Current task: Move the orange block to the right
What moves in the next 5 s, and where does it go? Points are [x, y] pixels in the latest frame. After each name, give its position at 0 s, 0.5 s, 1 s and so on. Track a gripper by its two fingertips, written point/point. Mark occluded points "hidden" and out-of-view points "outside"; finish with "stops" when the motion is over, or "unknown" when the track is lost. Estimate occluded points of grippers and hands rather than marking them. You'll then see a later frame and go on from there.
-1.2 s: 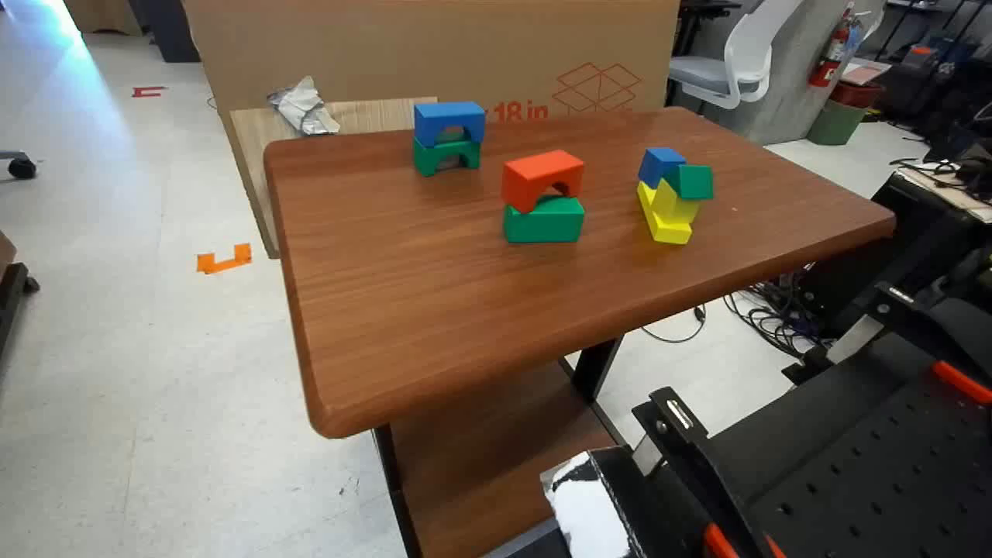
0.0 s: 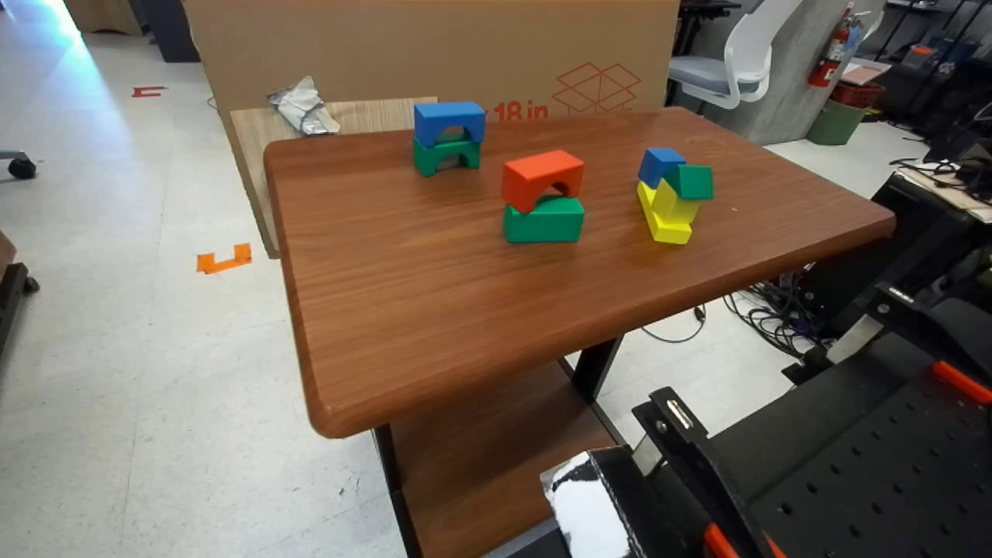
orange arch block: [543, 180] [543, 180] [543, 180] [543, 180] [543, 180] [543, 180] [543, 180] [543, 180] [538, 177] [576, 119] [645, 25]
gripper: outside outside outside outside outside [650, 65]/[556, 84] [620, 114]/[532, 144] [603, 146]/[519, 179] [577, 176]/[518, 202] [575, 126]/[514, 151] outside/[630, 0]

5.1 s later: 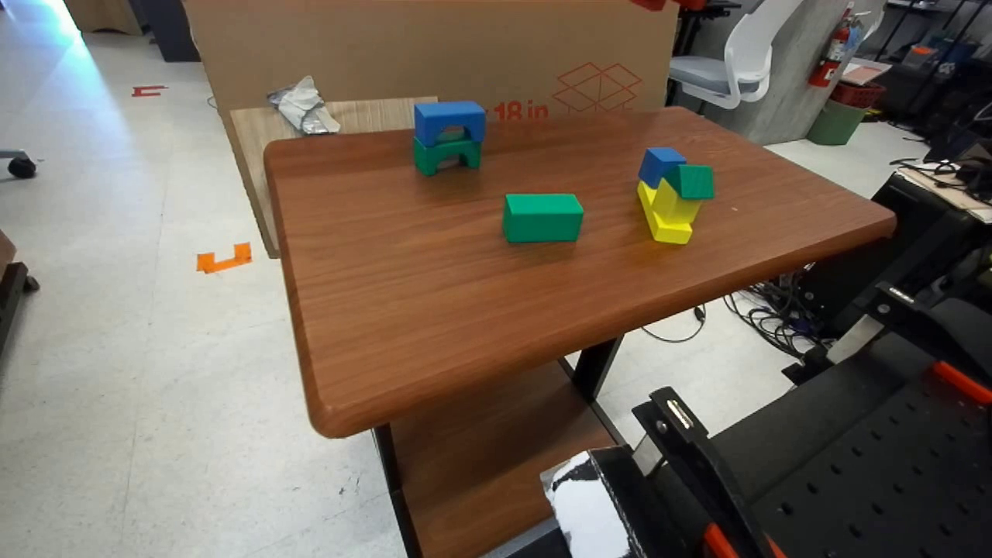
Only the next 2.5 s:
orange arch block: [663, 0] [693, 39] [678, 114] [663, 148] [652, 155] [651, 155]
gripper: outside [730, 40]/[687, 52] [706, 115]/[668, 130] [693, 151]/[656, 167] [676, 135]/[631, 155] outside

